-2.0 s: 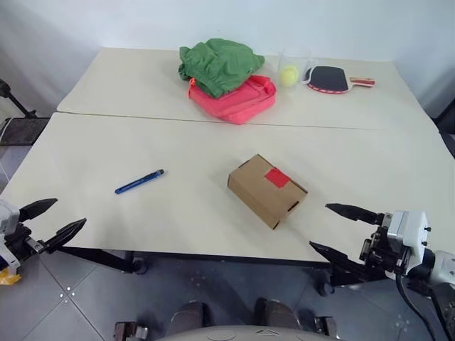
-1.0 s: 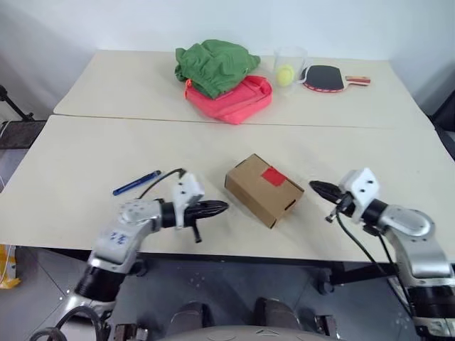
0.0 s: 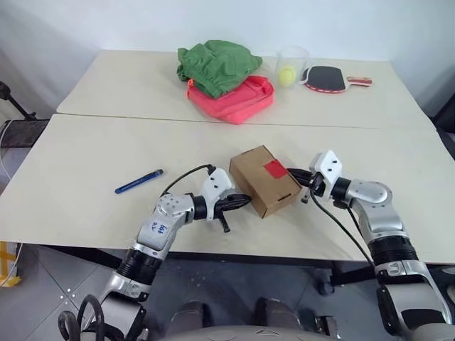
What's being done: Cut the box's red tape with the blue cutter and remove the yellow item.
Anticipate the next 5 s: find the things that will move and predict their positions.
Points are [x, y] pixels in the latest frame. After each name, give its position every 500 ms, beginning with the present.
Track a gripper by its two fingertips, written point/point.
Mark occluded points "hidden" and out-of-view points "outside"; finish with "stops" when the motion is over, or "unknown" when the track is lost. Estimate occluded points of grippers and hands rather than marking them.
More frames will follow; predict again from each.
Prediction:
blue cutter: [139, 182] [138, 182] [138, 182] [132, 184] [136, 187] [155, 193] [242, 247] [258, 244] [258, 239] [257, 235] [257, 234]
left gripper: [252, 198]/[252, 200] [146, 213]/[151, 222] [26, 212]/[51, 229] [95, 175]/[113, 195] [126, 183]/[136, 198] [151, 194]/[151, 197] [235, 243]/[232, 247] [247, 241]/[245, 245] [246, 236]/[245, 240] [245, 233]/[245, 237] [246, 232]/[245, 237]
right gripper: [286, 169]/[286, 172] [324, 173]/[316, 189] [282, 189]/[272, 232] [283, 190]/[275, 233] [285, 187]/[275, 229] [287, 189]/[275, 230] [267, 240]/[264, 257] [269, 237]/[270, 241] [271, 235]/[271, 239] [272, 232]/[273, 236] [265, 231]/[266, 234]

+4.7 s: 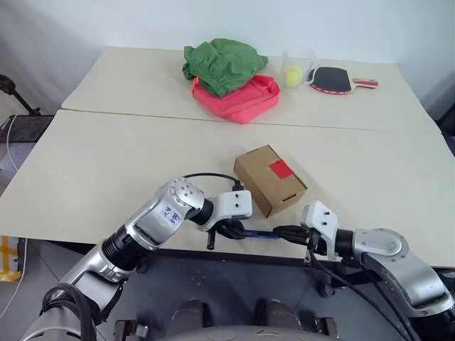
blue cutter: [257, 234] [257, 234] [255, 234] [262, 230] [278, 224] [280, 223] [280, 223] [294, 231] [329, 230] [389, 173] [333, 141]
left gripper: [246, 232]/[245, 237] [246, 232]/[245, 237] [245, 232]/[244, 236] [253, 227]/[252, 232] [268, 220]/[266, 225] [269, 219]/[267, 224] [269, 219]/[267, 224] [248, 205]/[246, 218] [218, 185]/[216, 204] [229, 171]/[228, 174] [271, 155]/[270, 157]
right gripper: [273, 229]/[274, 232] [260, 232]/[261, 235] [256, 237]/[256, 240] [276, 237]/[270, 242] [296, 227]/[284, 234] [290, 224]/[281, 228] [286, 222]/[282, 225] [309, 231]/[306, 235] [357, 233]/[355, 237] [413, 177]/[411, 181] [347, 140]/[345, 143]

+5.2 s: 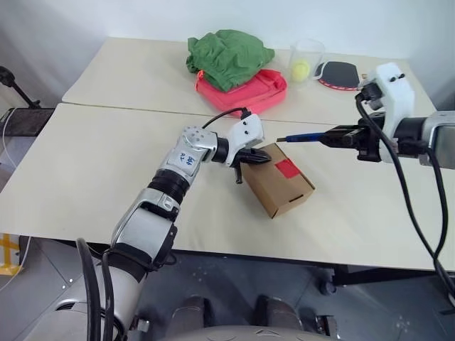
cardboard box with red tape: [277, 180] [275, 180] [274, 180] [274, 180] [274, 180] [273, 180] [274, 182] [276, 184] [277, 186] [277, 189] [277, 191]
blue cutter: [310, 137] [306, 143] [308, 140] [305, 143] [305, 152] [307, 157] [310, 161] [312, 166] [318, 175] [319, 181] [322, 188]
left gripper: [272, 157]/[271, 160] [272, 159]/[271, 162] [272, 162]/[271, 165] [271, 163]/[270, 165] [270, 163]/[270, 166] [270, 163]/[269, 166] [271, 165]/[271, 168] [273, 167]/[272, 170] [274, 170]/[274, 173] [274, 174]/[273, 176] [274, 175]/[273, 178]
right gripper: [321, 136]/[318, 139] [316, 142]/[314, 145] [317, 139]/[315, 141] [315, 142]/[313, 145] [315, 151]/[313, 154] [318, 156]/[316, 159] [321, 161]/[319, 165] [324, 167]/[322, 170] [332, 178]/[329, 182] [334, 186]/[331, 191] [337, 197]/[333, 202]

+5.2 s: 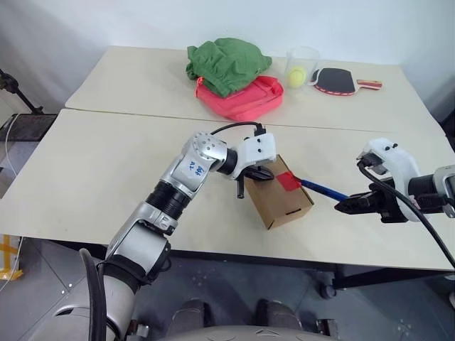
cardboard box with red tape: [277, 191] [277, 192] [278, 192] [277, 193] [278, 193] [276, 193] [271, 192] [269, 193] [266, 195] stops
blue cutter: [323, 191] [325, 193] [329, 201] [327, 201] [342, 181] [382, 172] [385, 184] [373, 186] [378, 188] stops
left gripper: [274, 175]/[274, 178] [274, 176]/[274, 179] [274, 177]/[273, 180] [273, 178]/[273, 180] [272, 180]/[271, 183] [254, 183]/[254, 186] [231, 185]/[231, 187] [236, 190]/[236, 193] [242, 196]/[242, 198] [237, 181]/[236, 184] [261, 178]/[260, 180]
right gripper: [338, 202]/[334, 207] [341, 206]/[336, 211] [343, 215]/[339, 221] [340, 214]/[335, 219] [354, 194]/[350, 198] [391, 187]/[387, 190] [376, 190]/[372, 194] [329, 190]/[323, 196] [289, 206]/[289, 210] [311, 185]/[302, 190] [302, 187]/[281, 191]

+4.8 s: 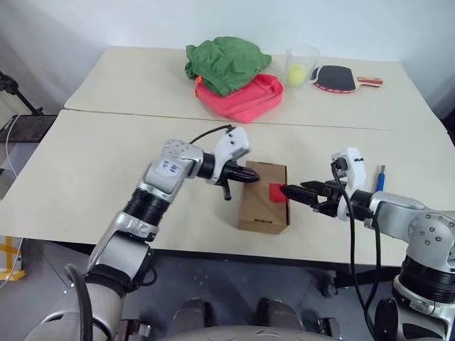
cardboard box with red tape: [264, 198] [262, 198] [266, 198] [268, 199] [267, 199] [266, 198] [264, 198] [264, 199] [293, 204] [300, 202] [301, 202]
blue cutter: [380, 188] [376, 187] [373, 186] [373, 186] [371, 186] [368, 185] [366, 184] [365, 186] [380, 190] [375, 186] [378, 187]
left gripper: [260, 177]/[259, 179] [262, 180]/[262, 183] [260, 182]/[259, 184] [261, 184]/[260, 187] [259, 185]/[259, 188] [257, 186]/[257, 188] [255, 186]/[255, 189] [255, 188]/[254, 191] [284, 196]/[283, 199] [305, 196]/[304, 198] [288, 190]/[287, 192]
right gripper: [300, 184]/[279, 188] [305, 193]/[284, 196] [310, 195]/[286, 204] [309, 200]/[289, 207] [300, 200]/[286, 207] [290, 200]/[282, 205] [279, 200]/[277, 202] [276, 204]/[274, 206] [315, 202]/[313, 205] [347, 189]/[345, 192] [331, 202]/[328, 204]

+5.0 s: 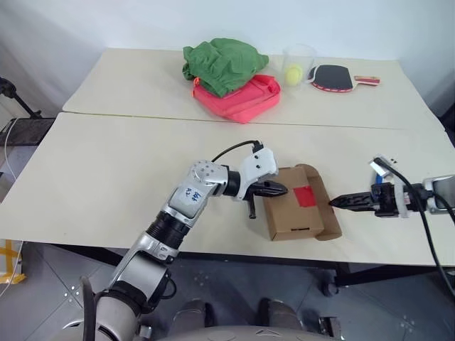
cardboard box with red tape: [301, 202] [295, 202] [289, 202] [287, 205] [306, 204] [329, 201] [337, 201] [345, 201] [351, 202] [354, 202] [348, 203]
blue cutter: [378, 187] [370, 185] [364, 183] [362, 186] [374, 189] [380, 190] hidden hidden hidden hidden hidden
left gripper: [288, 190]/[287, 192] [272, 191]/[272, 193] [267, 190]/[266, 193] [265, 193]/[264, 196] [281, 196]/[281, 199] [296, 197]/[295, 199] [295, 198]/[294, 201] [295, 199]/[294, 202] [303, 200]/[302, 203] [310, 205]/[309, 208] [294, 214]/[292, 217]
right gripper: [331, 202]/[328, 204] [311, 199]/[310, 202] [297, 205]/[296, 207] [293, 212]/[292, 215] [313, 212]/[312, 215] [339, 207]/[338, 209] [352, 201]/[351, 204] [365, 195]/[364, 198] [373, 195]/[372, 197] [377, 197]/[375, 199] [382, 200]/[380, 203]

